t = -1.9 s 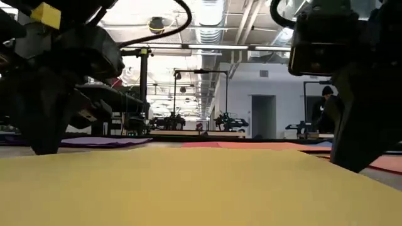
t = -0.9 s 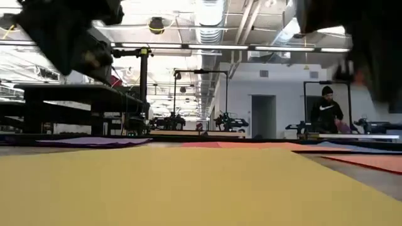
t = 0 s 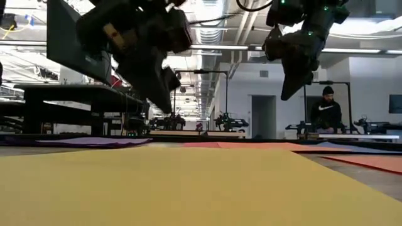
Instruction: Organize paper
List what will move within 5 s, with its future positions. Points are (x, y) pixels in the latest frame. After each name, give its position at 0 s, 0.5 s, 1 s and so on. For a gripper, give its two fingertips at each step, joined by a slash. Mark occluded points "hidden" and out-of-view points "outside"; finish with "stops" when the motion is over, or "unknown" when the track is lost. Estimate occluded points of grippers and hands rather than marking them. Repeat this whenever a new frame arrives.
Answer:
yellow paper sheet: (191, 187) (193, 187) (197, 187) stops
orange paper sheet: (276, 146) (276, 146) (276, 146) (276, 146) (276, 146) (276, 146) (276, 140) (275, 123) (283, 114) (331, 134) (378, 154)
left gripper: (167, 113)/(170, 112) (170, 161)/(173, 160) (163, 163)/(168, 162) (162, 163)/(166, 162) (154, 139)/(157, 138) (129, 84)/(132, 83) (108, 56)/(112, 55) (103, 58)/(106, 56) (100, 59)/(103, 57) (101, 57)/(104, 56) (102, 55)/(106, 54)
right gripper: (285, 100)/(282, 99) (288, 102)/(285, 100) (295, 105)/(292, 104) (295, 105)/(292, 104) (296, 105)/(293, 103) (296, 119)/(291, 118) (298, 136)/(290, 134) (302, 118)/(296, 117) (305, 104)/(301, 103) outside outside

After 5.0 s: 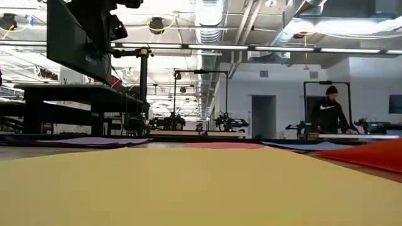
left gripper: (102, 55)/(106, 54) (102, 55)/(106, 54) (102, 55)/(106, 53) (102, 55)/(105, 54) (102, 55)/(105, 54) (102, 55)/(105, 54) (119, 38)/(122, 37) (180, 61)/(183, 59) (277, 109)/(282, 106) (308, 143)/(312, 141) (327, 160)/(331, 157)

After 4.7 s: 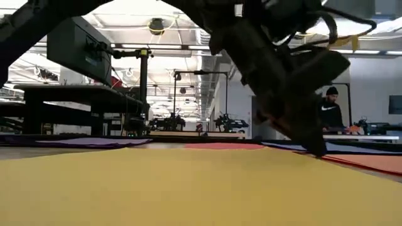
left gripper: (320, 157)/(323, 154) (332, 162)/(336, 159) (337, 163)/(340, 160) (338, 163)/(341, 160) (336, 162)/(340, 160) (367, 163)/(372, 159) (396, 177)/(398, 173) (401, 181)/(401, 177) stops

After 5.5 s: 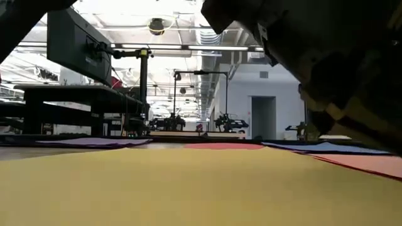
left gripper: (401, 181)/(401, 177) (401, 180)/(401, 176) (401, 178)/(401, 174) (401, 176)/(401, 172) (313, 79)/(316, 76) (267, 36)/(271, 34) (292, 63)/(295, 61) (353, 124)/(354, 121) (401, 173)/(401, 169) stops
right gripper: outside outside outside outside outside (376, 147)/(371, 146) (372, 149)/(368, 148) (367, 152)/(362, 151) (363, 155)/(358, 154) (365, 154)/(361, 153) (368, 153)/(363, 151)

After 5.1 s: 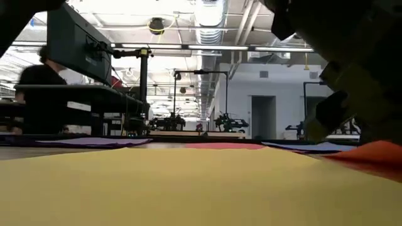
left gripper: (401, 173)/(401, 169) outside outside outside outside outside outside (159, 3)/(161, 1) (141, 10)/(143, 8) (139, 20)/(141, 17) (142, 29)/(144, 27)
right gripper: (368, 153)/(364, 151) (358, 157)/(353, 155) (347, 161)/(342, 158) (337, 164)/(332, 162) (400, 172)/(396, 169) (371, 117)/(369, 114) outside (297, 6)/(296, 3) (318, 16)/(316, 13) (320, 28)/(319, 25) (317, 40)/(316, 37)

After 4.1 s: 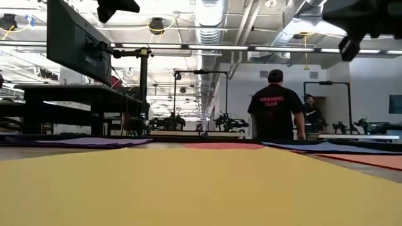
left gripper: (137, 12)/(139, 9) (140, 22)/(142, 19) (143, 31)/(145, 29) (144, 37)/(147, 35) (144, 38)/(146, 35) (140, 42)/(143, 40) (117, 51)/(119, 48) (106, 55)/(108, 52) (100, 58)/(102, 54) stops
right gripper: (323, 18)/(322, 15) (320, 31)/(319, 27) (317, 43)/(316, 40) (315, 53)/(315, 50) (321, 56)/(320, 53) (327, 53)/(326, 50) stops

